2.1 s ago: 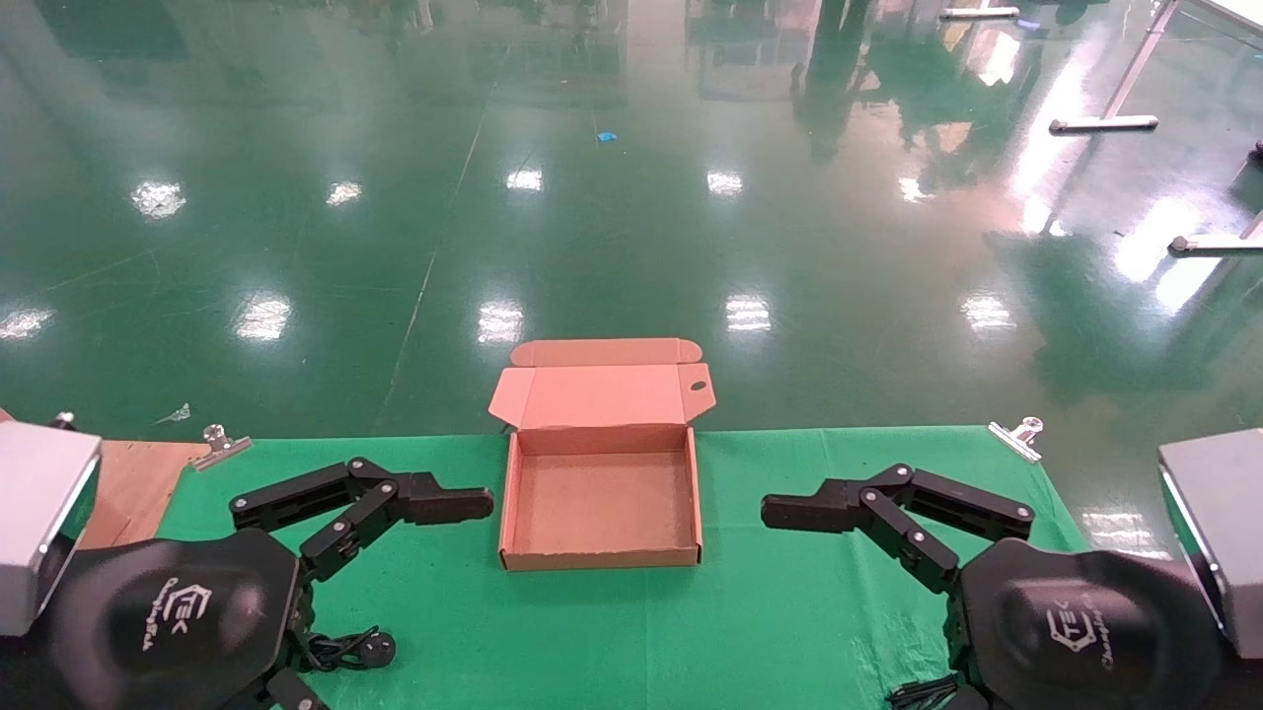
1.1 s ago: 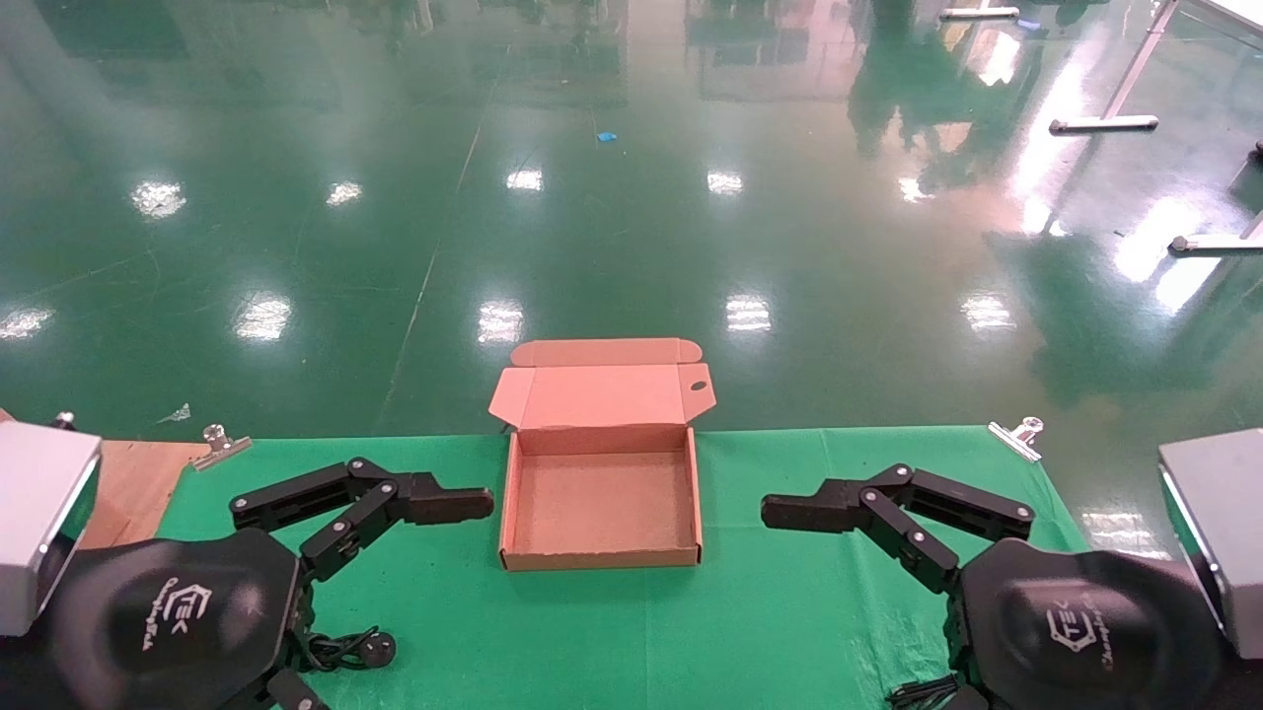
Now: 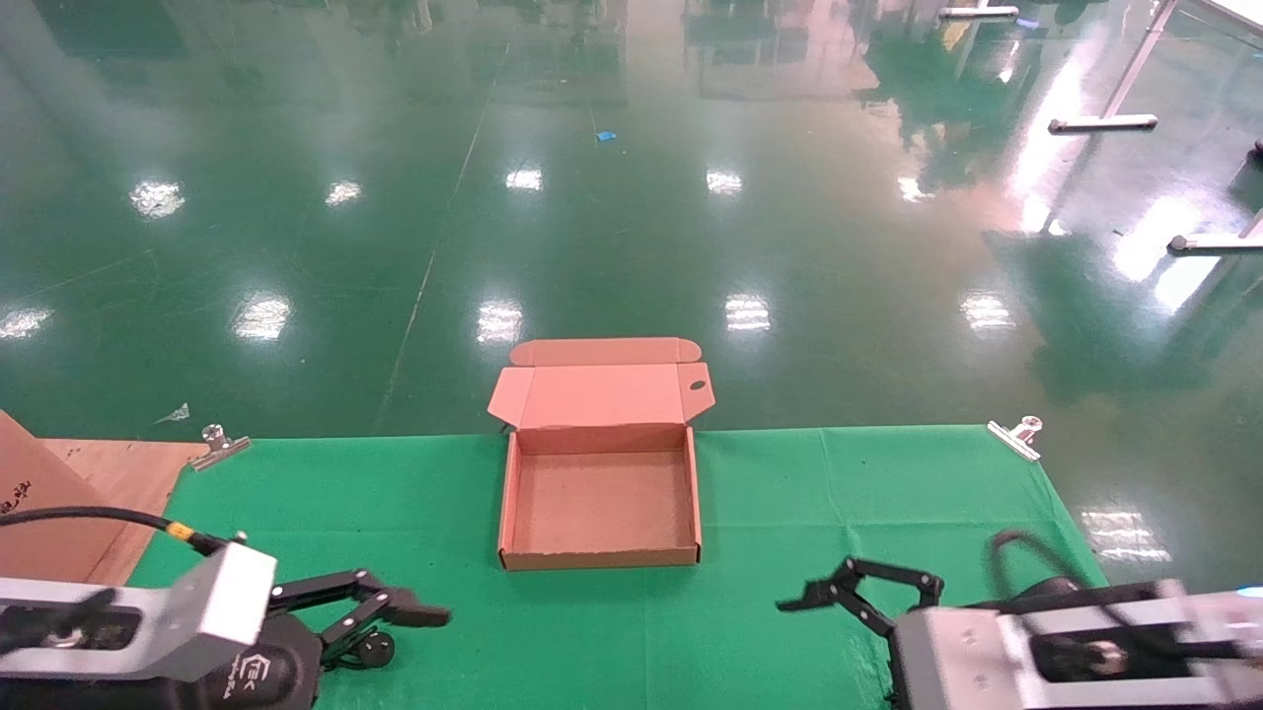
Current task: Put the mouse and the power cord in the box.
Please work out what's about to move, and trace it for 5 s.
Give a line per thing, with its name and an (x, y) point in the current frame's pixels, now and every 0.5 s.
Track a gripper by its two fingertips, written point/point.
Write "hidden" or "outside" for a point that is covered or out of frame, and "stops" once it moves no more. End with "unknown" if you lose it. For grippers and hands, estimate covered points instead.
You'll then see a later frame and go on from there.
bundled black power cord: (316, 653) (316, 653) (316, 653) (316, 653) (316, 653) (316, 653) (316, 653) (316, 653) (317, 652) (319, 651) (334, 613)
black wired mouse: (935, 696) (935, 696) (935, 696) (935, 694) (935, 692) (935, 692) (935, 692) (935, 692) (932, 683) (928, 673) (909, 644)
robot's left gripper: outside/(452, 633) outside/(385, 645) outside/(346, 636) (297, 696)/(305, 617) (292, 707)/(299, 627) (290, 706)/(298, 627) (289, 702)/(295, 624) (278, 704)/(284, 627) (275, 702)/(279, 641) (281, 693)/(283, 663) (292, 651)/(294, 635)
robot's right gripper: outside/(787, 606) (902, 696)/(863, 610) (934, 668)/(892, 593) (939, 651)/(900, 580) (957, 664)/(916, 589) (973, 702)/(927, 624) (969, 670)/(930, 596) (967, 659)/(932, 588) (963, 655)/(936, 600) (952, 645)/(940, 620) (936, 622)/(933, 615)

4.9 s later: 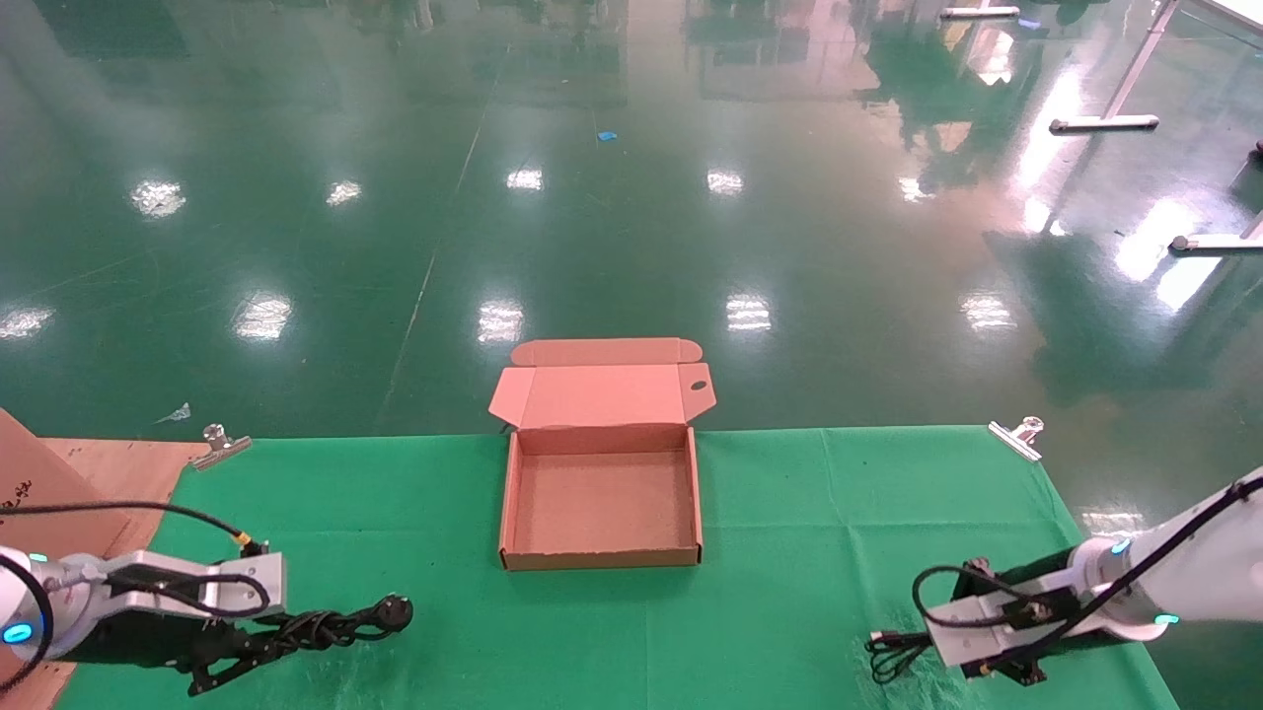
bundled black power cord: (330, 627) (365, 523) (397, 431) (426, 347) (468, 357) (566, 409) (611, 438) (614, 475) (586, 509) stops
black wired mouse: (924, 657) (815, 561) (730, 469) (661, 379) (667, 379) (695, 465) (709, 475) (701, 491) (669, 451) (617, 421) (627, 468)
robot's left gripper: (290, 660)/(292, 644) (320, 565)/(322, 550) (362, 399)/(364, 384) (381, 332)/(383, 317) (433, 364)/(436, 350) (543, 414)/(545, 401) (566, 449)/(566, 437) (574, 458)/(573, 442) (558, 445)/(557, 410) (477, 429)/(470, 368) (444, 438)/(433, 368)
robot's right gripper: (941, 628)/(937, 619) (877, 538)/(875, 533) (720, 372)/(718, 367) (663, 282)/(662, 277) (672, 301)/(671, 295) (698, 380)/(696, 374) (726, 396)/(724, 391) (718, 406)/(717, 400) (690, 385)/(688, 380) (634, 361)/(633, 356) (620, 398)/(619, 394)

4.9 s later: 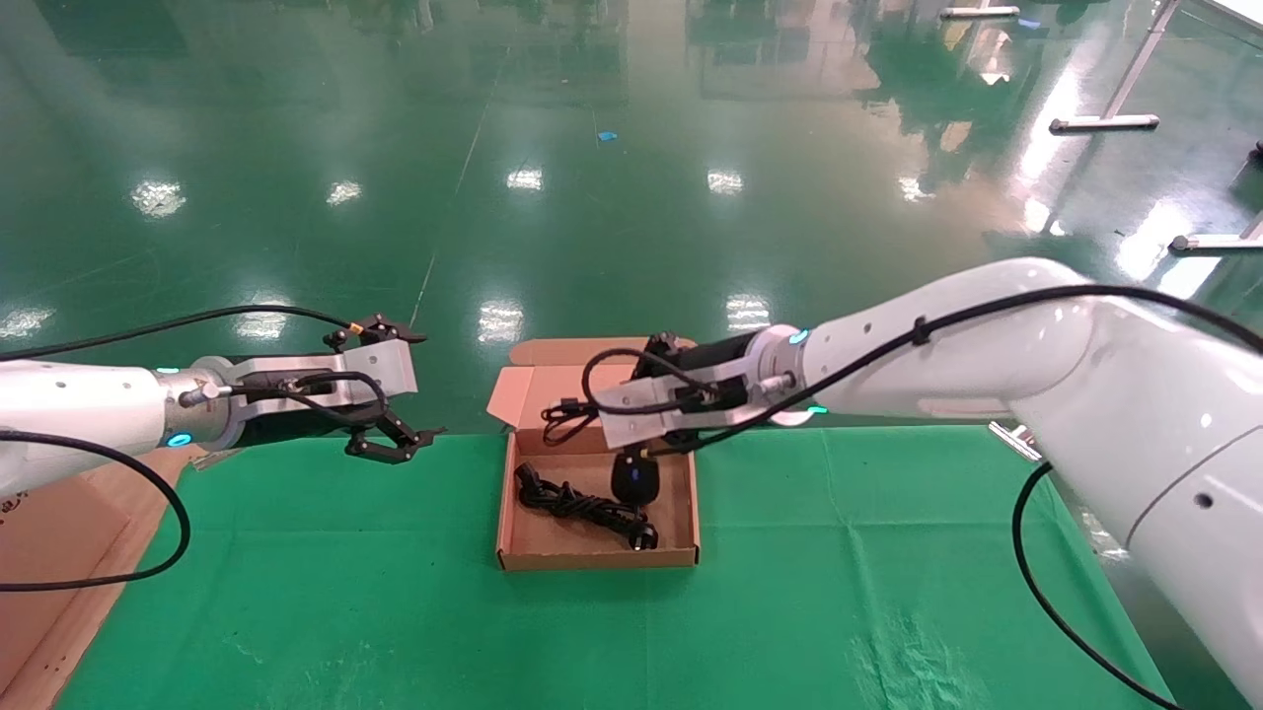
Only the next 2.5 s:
black wired mouse: (622, 463) (647, 485) (672, 506) stops
robot's left gripper: (445, 438)/(434, 368) (442, 438)/(431, 367) (443, 438)/(431, 367) (466, 440)/(448, 368) (506, 441)/(476, 366) (518, 458)/(483, 373)
robot's right gripper: (620, 391)/(619, 386) (622, 414)/(621, 409) (625, 420)/(620, 402) (620, 461)/(614, 412) (605, 521)/(618, 441) (623, 542)/(651, 448)

